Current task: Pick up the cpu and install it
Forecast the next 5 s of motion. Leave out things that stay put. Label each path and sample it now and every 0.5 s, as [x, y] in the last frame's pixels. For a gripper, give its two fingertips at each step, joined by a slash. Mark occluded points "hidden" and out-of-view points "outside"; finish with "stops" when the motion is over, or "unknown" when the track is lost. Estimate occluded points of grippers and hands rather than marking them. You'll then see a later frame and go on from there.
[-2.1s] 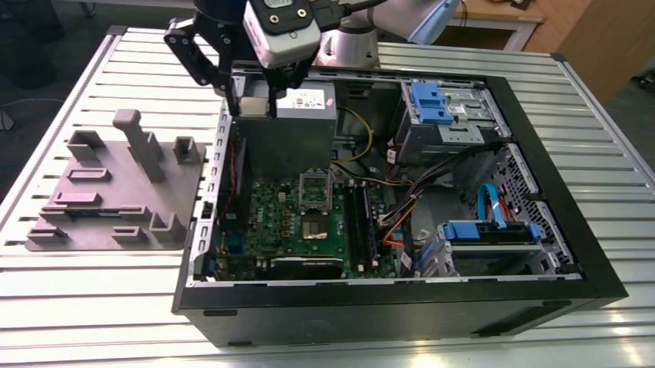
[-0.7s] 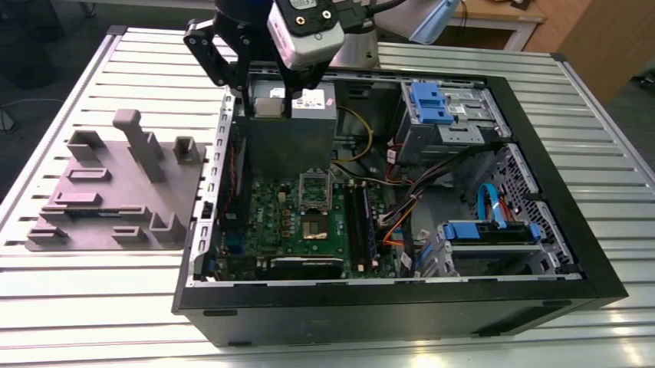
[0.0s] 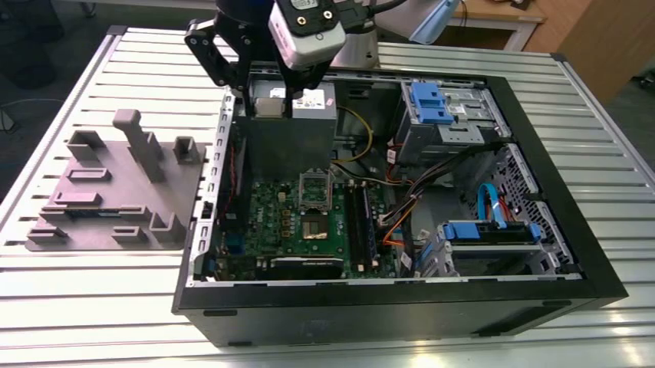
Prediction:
square silver CPU: [269, 107] [273, 107] [276, 108] [277, 109] [278, 110] [279, 111] [280, 111] [289, 113] [298, 115] [308, 117] [322, 118]
gripper: [289, 117]/[256, 117] [292, 117]/[259, 117] [297, 117]/[264, 117] [299, 120]/[265, 119] [299, 120]/[266, 120] [299, 120]/[266, 120] [300, 120]/[267, 120] [310, 120]/[277, 120] [320, 121]/[287, 121] [326, 125]/[293, 125] [340, 126]/[307, 126]

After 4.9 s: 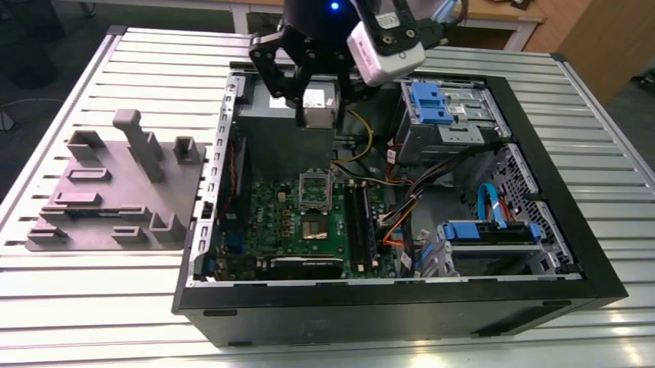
square silver CPU: [318, 118] [328, 119] [333, 120] [330, 124] [328, 128] [326, 133] [323, 137] [322, 139] stops
gripper: [337, 126]/[304, 126] [350, 127]/[317, 126] [351, 127]/[318, 126] [351, 127]/[319, 126] [351, 127]/[319, 127] [348, 135]/[316, 135] [343, 144]/[311, 144] [341, 146]/[309, 146] stops

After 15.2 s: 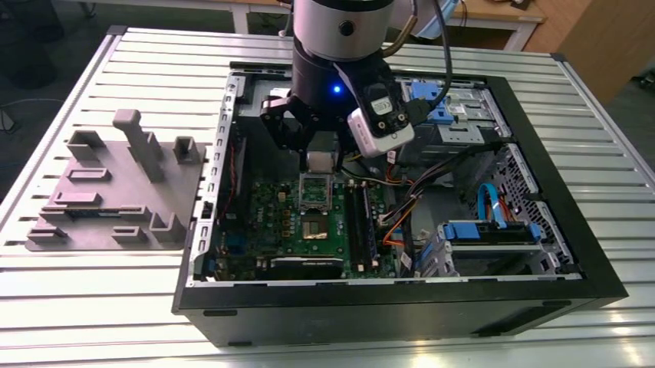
square silver CPU: [319, 163] [319, 166] [318, 169] [318, 173] [317, 176] [318, 178] [318, 180] [318, 182] [318, 184] [318, 187] [318, 190]
gripper: [338, 169]/[309, 169] [338, 171]/[308, 170] [337, 176]/[308, 175] [336, 179]/[307, 179] [335, 183]/[307, 183] [335, 185]/[307, 184] [336, 185]/[307, 184] [337, 187]/[309, 187] [337, 194]/[309, 194] stops

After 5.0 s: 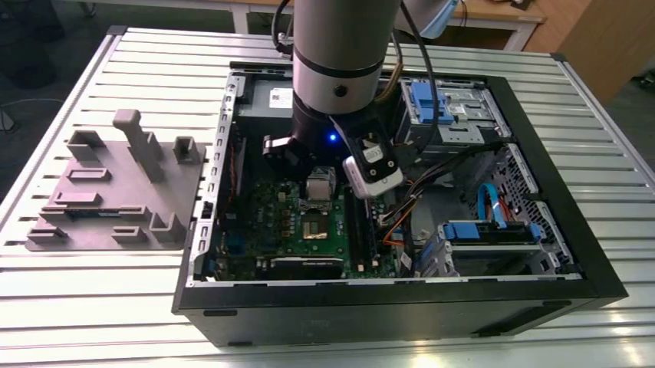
square silver CPU: [318, 190] [318, 191] [318, 192] [318, 195] [317, 200] [317, 204] [317, 205] stops
gripper: [337, 196]/[309, 196] [337, 196]/[309, 196] [337, 198]/[309, 198] [337, 202]/[309, 203] [336, 206]/[309, 206] [336, 209]/[309, 209] [336, 211]/[309, 211] stops

